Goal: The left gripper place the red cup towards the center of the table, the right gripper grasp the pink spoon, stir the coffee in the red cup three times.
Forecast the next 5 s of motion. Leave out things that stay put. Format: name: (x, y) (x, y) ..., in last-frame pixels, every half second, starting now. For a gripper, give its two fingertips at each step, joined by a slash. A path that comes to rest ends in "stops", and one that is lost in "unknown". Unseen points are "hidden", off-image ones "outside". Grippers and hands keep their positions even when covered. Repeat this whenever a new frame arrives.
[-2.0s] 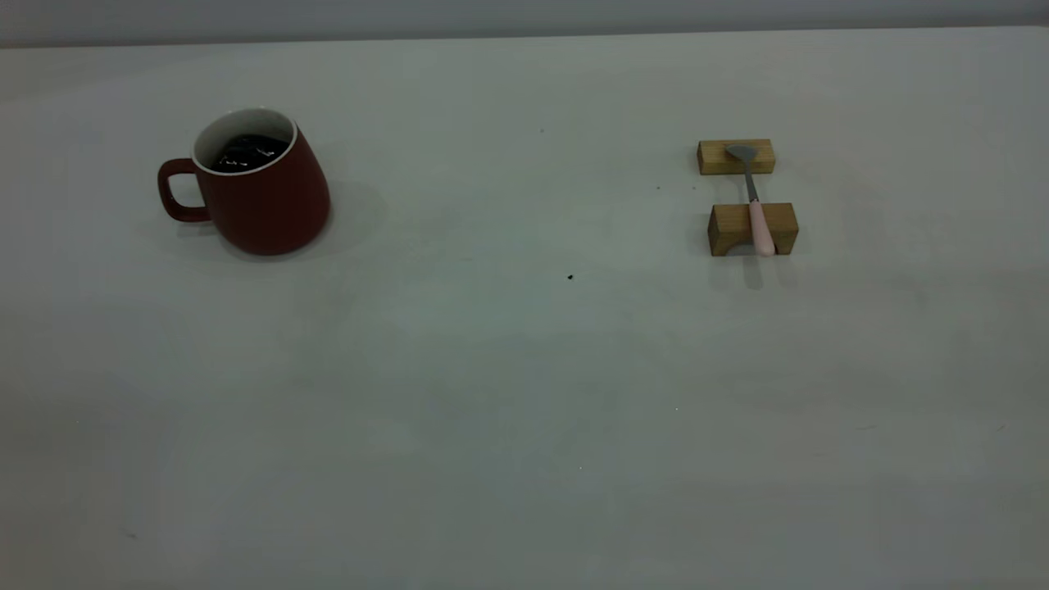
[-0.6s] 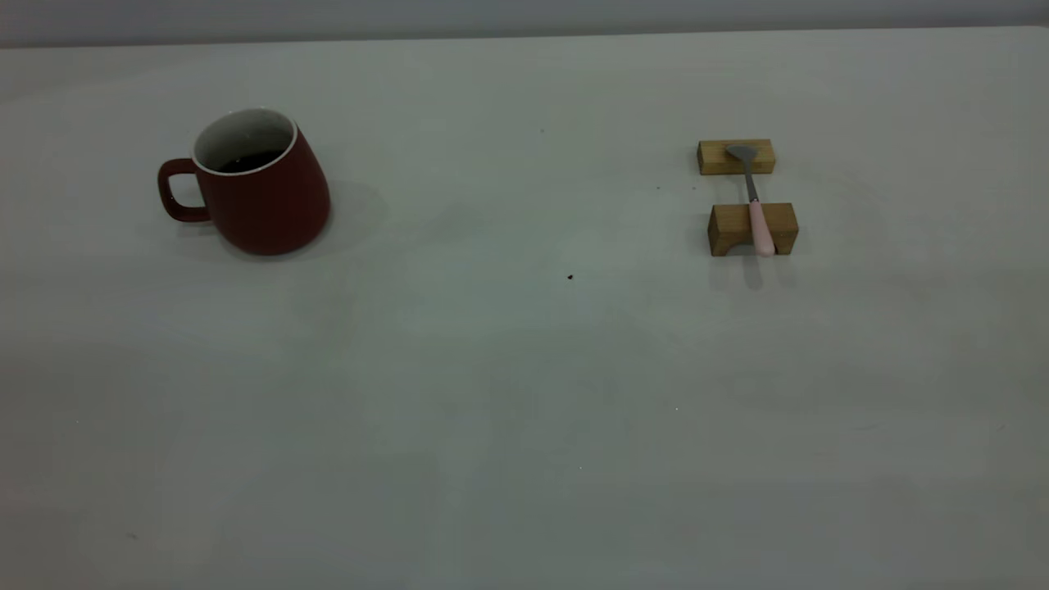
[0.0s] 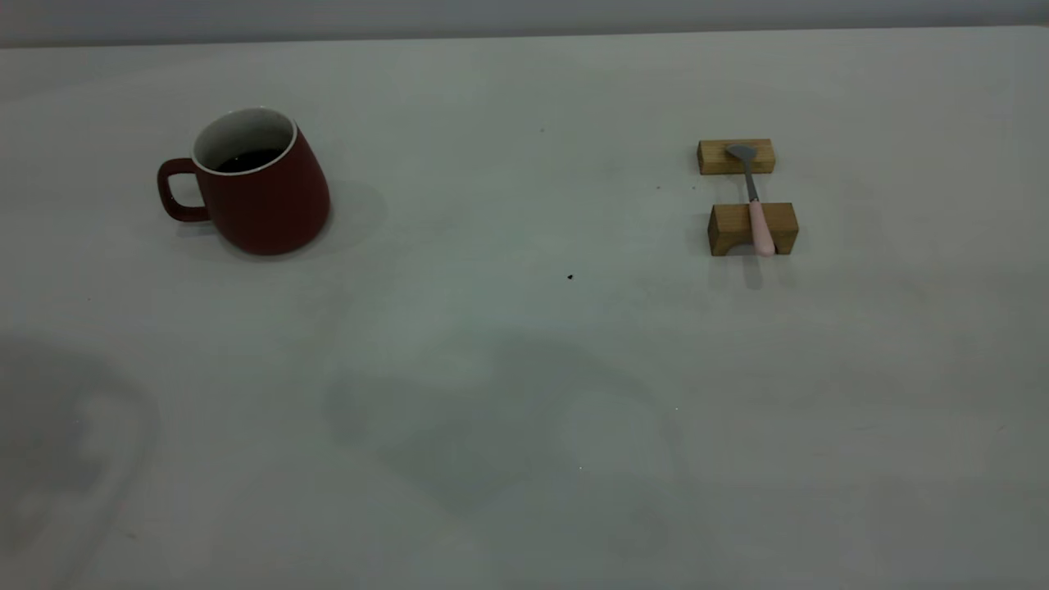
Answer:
red cup of coffee: (254, 182) (254, 182) (254, 182) (254, 182) (254, 182) (266, 183) (347, 198) (436, 211) (454, 213) stops
robot's left gripper: outside outside (78, 104)/(94, 156) (159, 132)/(156, 184) (182, 149)/(176, 188) (189, 158)/(186, 177) (281, 170)/(277, 189) (372, 179)/(368, 199) (392, 180)/(388, 202) (384, 109)/(378, 169) outside

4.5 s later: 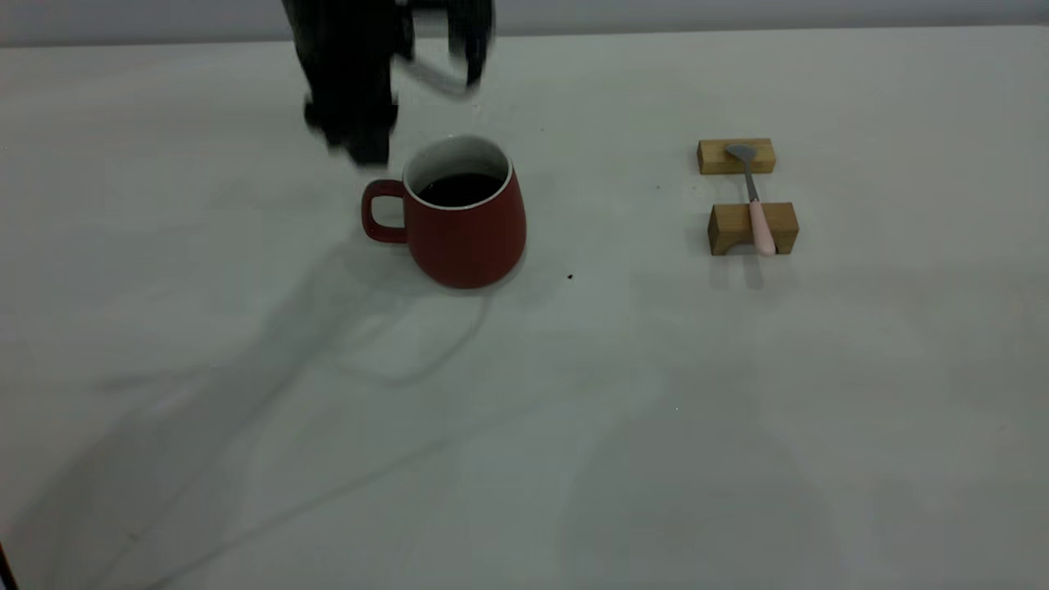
robot's left gripper: (382, 96)/(378, 157) outside outside outside outside outside outside stops
robot's right gripper: outside outside outside outside outside outside outside outside outside (1010, 113)/outside (793, 211)/(877, 204)

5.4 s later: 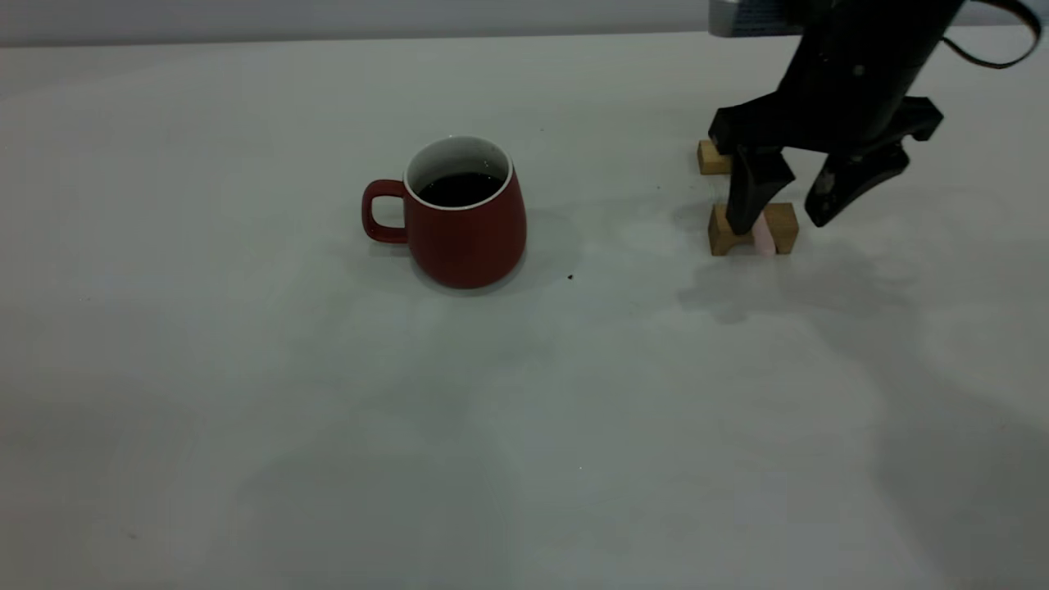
pink-handled spoon: (754, 202) (754, 202) (763, 202) hidden (608, 44) (493, 4) (431, 95) (414, 133) (414, 142) (414, 150) (415, 158)
robot's right gripper: (735, 232)/(808, 222) (739, 245)/(808, 230) (744, 257)/(802, 245) (789, 239)/(805, 235) (662, 102)/(681, 109) outside (372, 3)/(367, 17) (380, 81)/(375, 93) (432, 109)/(429, 120) (397, 90)/(395, 104) (387, 117)/(385, 130)

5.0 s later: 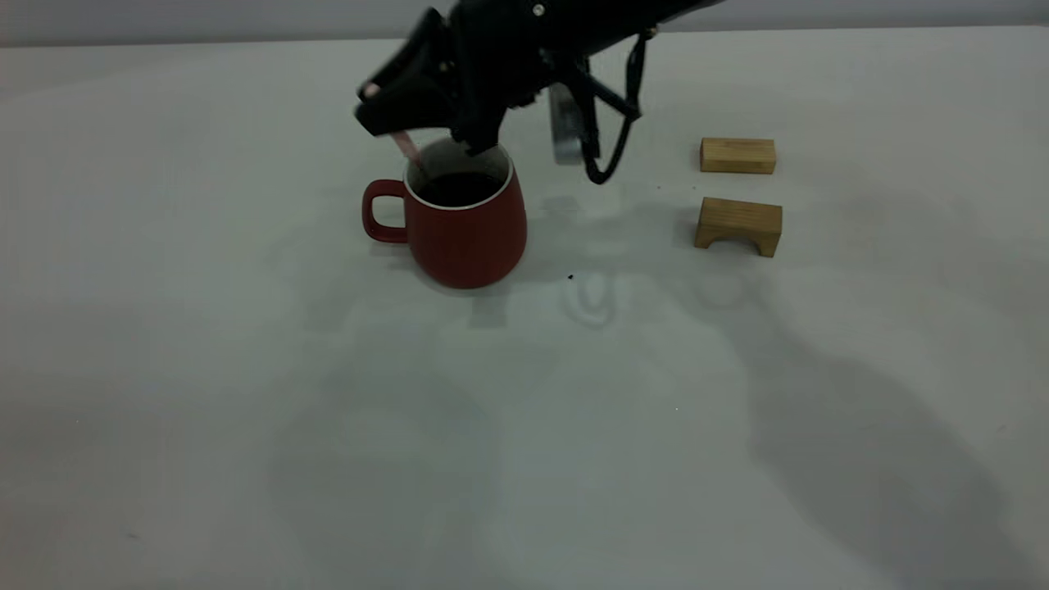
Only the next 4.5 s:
pink-handled spoon: (415, 159) (426, 162) (438, 165) (448, 172) (451, 194) (452, 208) stops
robot's right gripper: (381, 112)/(380, 126) (444, 99)/(442, 111) (399, 116)/(399, 130) (406, 122)/(408, 138) (405, 127)/(414, 169) outside/(544, 57) outside outside outside outside

